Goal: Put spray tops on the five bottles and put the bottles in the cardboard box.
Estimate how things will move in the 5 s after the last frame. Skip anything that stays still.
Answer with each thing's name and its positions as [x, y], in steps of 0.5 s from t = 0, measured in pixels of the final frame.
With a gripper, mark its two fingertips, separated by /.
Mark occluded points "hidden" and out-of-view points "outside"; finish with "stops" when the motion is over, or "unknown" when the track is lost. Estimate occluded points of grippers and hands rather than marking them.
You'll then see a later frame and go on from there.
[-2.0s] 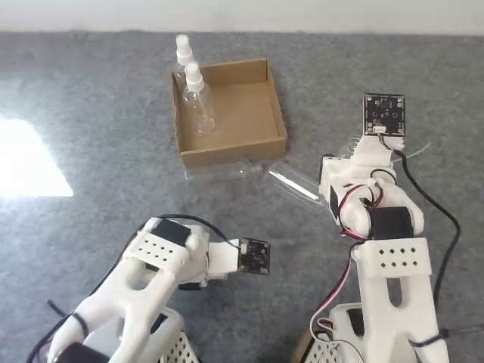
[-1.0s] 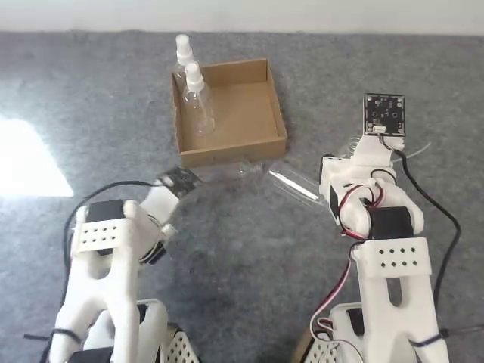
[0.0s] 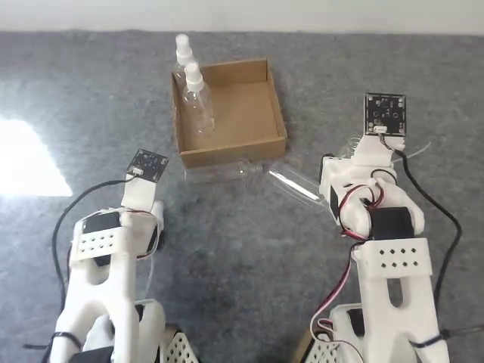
white spray top with tube: [154, 237] [167, 239] [167, 239] [167, 239] [167, 239] [166, 240] [159, 240] [146, 236] [120, 243] [68, 273] [15, 302]
clear plastic bottle: [351, 165] [351, 165] [351, 165] [351, 165] [351, 165] [351, 165] [351, 165] [351, 165] [347, 167] [338, 173] [329, 179]
left gripper: [127, 238]/[155, 249] [121, 239]/[157, 252] [119, 231]/[155, 245] [127, 222]/[161, 236] [139, 214]/[171, 225] [146, 213]/[176, 223] [150, 217]/[173, 227] [149, 214]/[164, 221] [143, 208]/[157, 214] [140, 203]/[152, 208] [137, 199]/[146, 201]
right gripper: [327, 154]/[370, 157] [327, 154]/[370, 157] [327, 154]/[370, 157] [327, 154]/[370, 157] [327, 154]/[370, 157] [327, 154]/[370, 157] [327, 154]/[370, 157] [327, 154]/[370, 157] [324, 157]/[366, 158] [315, 162]/[356, 160] [306, 168]/[346, 163]

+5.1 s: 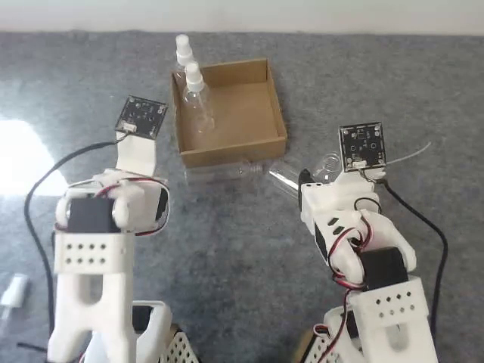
white spray top with tube: [8, 306] [2, 285] stops
clear plastic bottle: [327, 180] [319, 182] [302, 187] [286, 192] [271, 203] [271, 207] [272, 215] [260, 221] [254, 224] [253, 228] [256, 225]
left gripper: [136, 198]/[145, 200] [132, 180]/[142, 182] [127, 157]/[138, 158] [123, 134]/[134, 135] [120, 117]/[130, 116] [139, 114]/[150, 114] [127, 135]/[140, 135] [132, 140]/[145, 139] [146, 142]/[160, 142] [153, 131]/[166, 131] [140, 117]/[152, 117]
right gripper: [305, 169]/[345, 163] [296, 174]/[335, 166] [281, 183]/[317, 171] [265, 193]/[299, 176] [249, 204]/[280, 183] [248, 208]/[279, 185] [249, 211]/[282, 188] [236, 218]/[266, 190] [230, 223]/[258, 193] [230, 227]/[256, 197] [233, 225]/[261, 195]

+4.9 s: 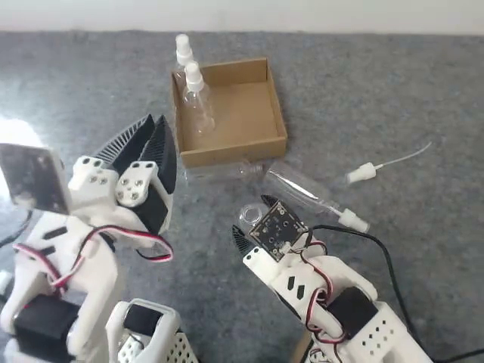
left gripper: [150, 113]/[163, 114] [73, 137]/[85, 137] [6, 185]/[18, 180] outside outside outside outside outside outside outside outside

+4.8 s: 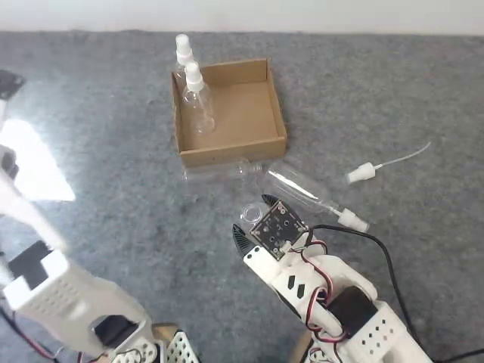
white spray top with tube: hidden hidden hidden hidden [154, 131] [177, 124] [195, 136] [221, 154] [236, 164] [243, 168] [250, 172]
clear plastic bottle: [256, 225] [256, 225] [256, 225] [256, 225] [262, 220] [265, 217] [263, 219] [258, 223] [259, 223] [262, 221] [266, 218]
left gripper: outside outside outside [87, 102]/[105, 103] [141, 89]/[162, 92] [157, 89]/[182, 90] [172, 106]/[198, 107] [201, 127]/[227, 130] [218, 138]/[243, 143] [227, 142]/[251, 148] [235, 146]/[258, 153]
right gripper: [234, 224]/[262, 195] [234, 224]/[262, 195] [234, 224]/[262, 195] [234, 224]/[262, 195] [239, 218]/[269, 191] [242, 213]/[273, 189] [239, 216]/[270, 191] [234, 221]/[264, 194] [234, 222]/[264, 194] [238, 221]/[268, 191] [242, 220]/[272, 189]

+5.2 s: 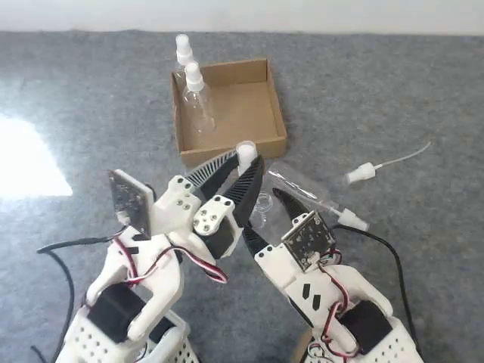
white spray top with tube: [253, 174] [261, 178] [269, 183] [275, 186] [281, 194] [288, 190] [302, 183] [308, 177] [305, 170] [306, 164] [292, 170]
clear plastic bottle: [268, 217] [275, 215] [282, 213] [287, 211] [288, 212] [293, 209] [304, 206] [308, 200] [304, 188] [301, 176] [285, 173]
left gripper: [239, 148]/[261, 155] [248, 154]/[269, 162] [257, 160]/[278, 168] [264, 165]/[285, 174] [272, 174]/[293, 185] [273, 182]/[306, 205] [264, 180]/[302, 207] [205, 149]/[250, 165] [124, 146]/[170, 143] [86, 164]/[128, 149] [79, 166]/[119, 150]
right gripper: [244, 219]/[273, 188] [250, 215]/[280, 184] [256, 211]/[288, 180] [262, 207]/[293, 176] [262, 205]/[296, 178] [267, 199]/[303, 174] [277, 189]/[315, 168] [281, 182]/[321, 163] [276, 170]/[319, 156] [273, 159]/[320, 149] [258, 163]/[296, 142]

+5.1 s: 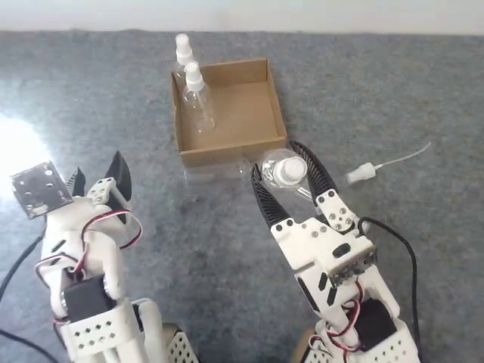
white spray top with tube: [289, 171] [265, 130] [234, 92] [238, 67] [238, 57] [237, 53] [237, 58] [238, 58] [239, 57] [239, 56] [240, 52]
clear plastic bottle: [282, 172] [265, 144] [240, 113] [241, 88] [239, 80] [237, 77] [237, 82] [238, 82] [239, 81] stops
right gripper: [255, 163]/[290, 141] [236, 132]/[273, 110] [214, 102]/[247, 82] [224, 74]/[253, 61] [222, 64]/[250, 54] [220, 59]/[249, 51] [220, 65]/[248, 58] [221, 66]/[251, 59] [221, 66]/[255, 59] [222, 66]/[256, 58] [221, 74]/[261, 65]

